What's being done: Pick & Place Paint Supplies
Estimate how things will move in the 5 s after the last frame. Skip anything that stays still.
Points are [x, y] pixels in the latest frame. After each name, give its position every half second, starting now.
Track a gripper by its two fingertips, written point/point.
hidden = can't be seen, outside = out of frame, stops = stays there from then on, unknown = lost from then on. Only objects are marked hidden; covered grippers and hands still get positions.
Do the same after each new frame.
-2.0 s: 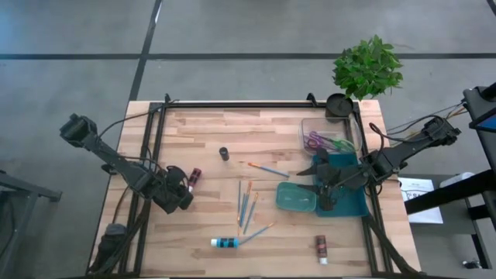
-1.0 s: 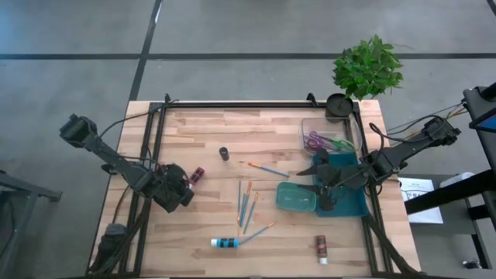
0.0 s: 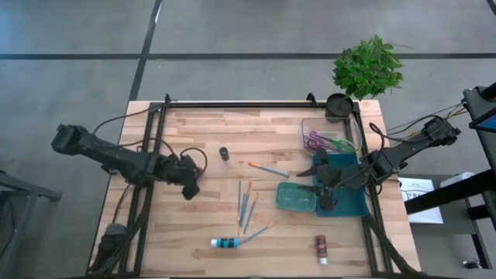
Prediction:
pink paint bottle with white cap: [194, 178] [194, 178] [196, 179] [199, 180] [202, 182] [202, 182] [203, 181] [203, 181] [202, 181] [205, 188] [222, 188]
robot's left gripper: [189, 174]/[196, 184] [182, 179]/[191, 188] [186, 181]/[190, 185] [194, 184]/[196, 188] [191, 181]/[197, 191] [194, 183]/[198, 189] [193, 183]/[196, 189] [192, 184]/[195, 190] [192, 184]/[195, 189] [198, 187]/[199, 192] [219, 181]/[220, 187]
robot's right gripper: [297, 188]/[296, 178] [297, 188]/[296, 178] [297, 188]/[296, 178] [297, 190]/[296, 180] [297, 190]/[296, 180] [297, 190]/[296, 180] [297, 192]/[296, 182] [297, 192]/[296, 182] [298, 193]/[296, 183] [297, 196]/[296, 186] [290, 206]/[287, 195]

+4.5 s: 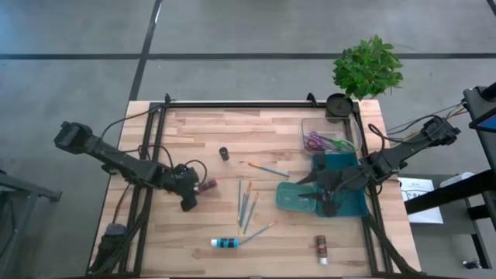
pink paint bottle with white cap: [205, 188] [222, 188] [240, 189] [250, 189] [250, 187] [250, 186] [251, 189] stops
robot's left gripper: [198, 187]/[199, 192] [219, 181]/[220, 187] [238, 184]/[238, 191] [244, 185]/[244, 192] [245, 182]/[245, 190] [243, 182]/[243, 190] [244, 186]/[243, 193] stops
robot's right gripper: [297, 196]/[296, 186] [290, 206]/[287, 195] [269, 209]/[266, 199] [260, 206]/[257, 195] [262, 207]/[258, 197] [264, 209]/[261, 198] [264, 207]/[260, 197] [262, 203]/[260, 192] [264, 198]/[263, 188] [261, 198]/[260, 188] [261, 195]/[260, 185]

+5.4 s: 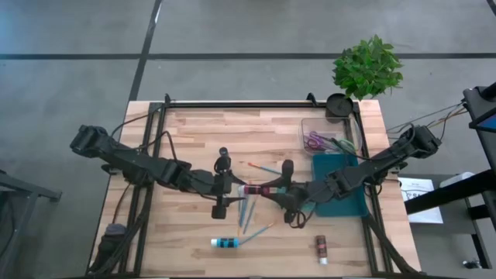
pink paint bottle with white cap: [254, 190] [258, 190] [263, 193] [267, 190] [270, 187] [270, 186] [270, 185] [269, 181] [270, 183] stops
robot's left gripper: [246, 184]/[245, 198] [236, 168]/[237, 182] [245, 178]/[243, 193] [245, 176]/[246, 189] [248, 185]/[249, 194] [251, 184]/[252, 199] [260, 180]/[260, 194] [267, 174]/[268, 183] [260, 170]/[261, 178] [257, 177]/[258, 186] [257, 177]/[259, 192]
robot's right gripper: [261, 193]/[261, 186] [264, 193]/[264, 186] [272, 196]/[272, 189] [278, 193]/[278, 185] [280, 191]/[280, 182] stops

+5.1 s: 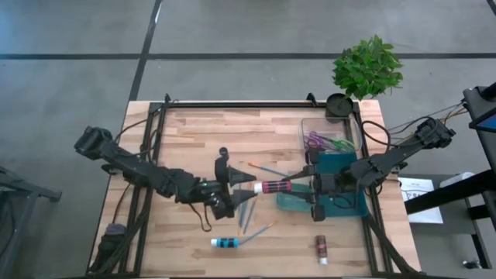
robot's left gripper: [257, 178]/[258, 193] [258, 185]/[258, 196] [259, 185]/[259, 197] [260, 185]/[260, 196] [260, 184]/[260, 196] [261, 186]/[261, 192] [261, 184]/[261, 191] [261, 180]/[261, 187] [256, 174]/[255, 181] [266, 170]/[263, 176] [279, 173]/[275, 179]
robot's right gripper: [283, 192]/[282, 181] [283, 191]/[282, 181] [283, 191]/[282, 181] [283, 191]/[282, 181] [283, 191]/[282, 181] [283, 191]/[282, 181] [283, 191]/[282, 181] [283, 194]/[282, 177] [295, 207]/[292, 184] [303, 217]/[298, 196] [318, 221]/[315, 203]

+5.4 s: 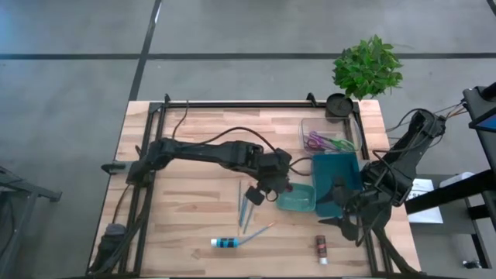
robot's left gripper: [282, 180]/[278, 186] [286, 182]/[283, 188] [285, 184]/[281, 190] [281, 185]/[278, 191] [280, 186]/[276, 192] [278, 193]/[275, 198] [281, 195]/[277, 201] [282, 192]/[278, 198] stops

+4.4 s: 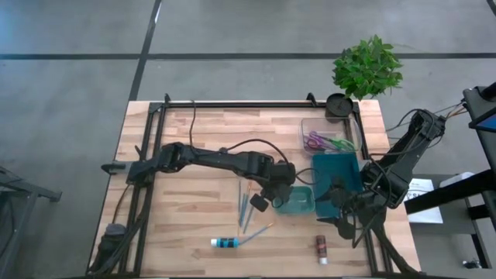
robot's left gripper: [281, 189]/[278, 195] [281, 190]/[278, 195] [282, 188]/[277, 195] [283, 187]/[277, 196] [285, 183]/[279, 193] [274, 165]/[268, 175] [236, 152]/[233, 163] [223, 145]/[220, 155] [225, 144]/[223, 155] stops

